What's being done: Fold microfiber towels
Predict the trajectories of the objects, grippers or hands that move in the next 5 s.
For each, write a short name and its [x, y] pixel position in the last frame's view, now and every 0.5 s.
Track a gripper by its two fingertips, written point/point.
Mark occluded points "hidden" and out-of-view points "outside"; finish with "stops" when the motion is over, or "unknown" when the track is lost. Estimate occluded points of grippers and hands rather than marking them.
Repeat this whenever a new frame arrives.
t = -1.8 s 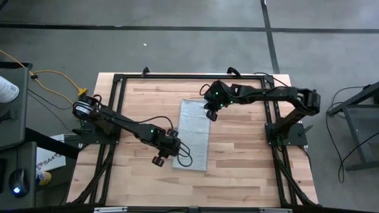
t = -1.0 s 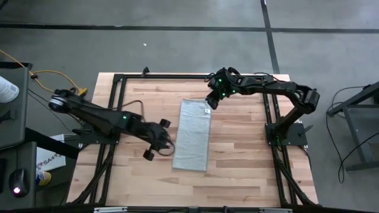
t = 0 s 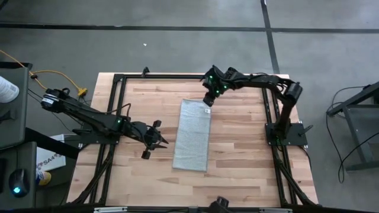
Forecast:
robot's left gripper: [169, 144]/[167, 148] [169, 145]/[168, 149] [169, 145]/[168, 149] [169, 145]/[168, 149] [170, 145]/[168, 149] [173, 134]/[172, 137] [176, 113]/[175, 117] [184, 105]/[183, 108] [179, 97]/[179, 99] [182, 98]/[182, 101] [184, 97]/[184, 99]

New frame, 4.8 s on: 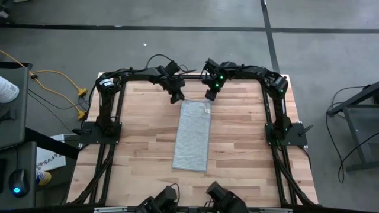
robot's right gripper: [207, 98]/[208, 96] [208, 101]/[209, 100] [207, 105]/[208, 103] [207, 104]/[208, 103] [207, 104]/[208, 103] [207, 104]/[208, 103] [208, 105]/[208, 104] [208, 105]/[208, 104] [208, 105]/[208, 104] [208, 104]/[208, 104] [207, 101]/[207, 101]

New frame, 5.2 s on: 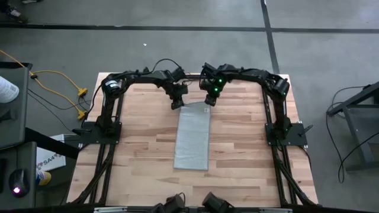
light grey microfiber towel: [193, 136] [192, 138] [192, 140] [192, 141] [192, 142] [191, 144] [191, 146] [191, 147] stops
robot's left gripper: [183, 105]/[183, 105] [180, 107]/[180, 107] [177, 112]/[177, 112] [176, 114]/[176, 114] [176, 115]/[176, 115] [175, 124]/[175, 124] [175, 129]/[175, 129] [174, 135]/[174, 135] [176, 139]/[175, 139] [176, 139]/[176, 139] [176, 146]/[176, 146]
robot's right gripper: [208, 103]/[208, 103] [206, 109]/[206, 109] [207, 115]/[207, 115] [207, 118]/[207, 118] [208, 120]/[208, 120] [209, 129]/[209, 129] [209, 133]/[209, 133] [208, 139]/[208, 139] [207, 140]/[207, 140] [206, 143]/[206, 143] [207, 146]/[207, 146]

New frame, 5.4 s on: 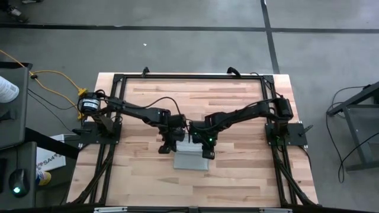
robot's left gripper: [175, 151]/[175, 151] [174, 156]/[174, 156] [174, 160]/[174, 160] [174, 159]/[173, 161] [177, 157]/[175, 160] [175, 137]/[175, 139] [172, 125]/[171, 127] [175, 125]/[174, 128] [175, 122]/[174, 124] [176, 126]/[175, 128] [178, 126]/[177, 127]
robot's right gripper: [208, 153]/[208, 153] [208, 159]/[208, 159] [208, 162]/[208, 162] [209, 163]/[209, 160] [208, 162]/[208, 159] [210, 148]/[210, 145] [209, 139]/[209, 136] [204, 133]/[204, 131] stops

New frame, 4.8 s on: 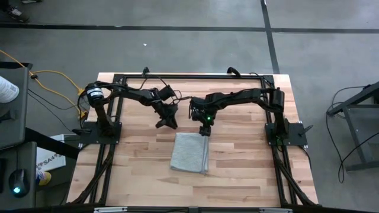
robot's right gripper: [202, 135]/[203, 131] [204, 138]/[204, 134] [204, 138]/[205, 134] [202, 138]/[203, 135] [203, 140]/[203, 137] [203, 140]/[203, 137] [203, 142]/[203, 139] stops

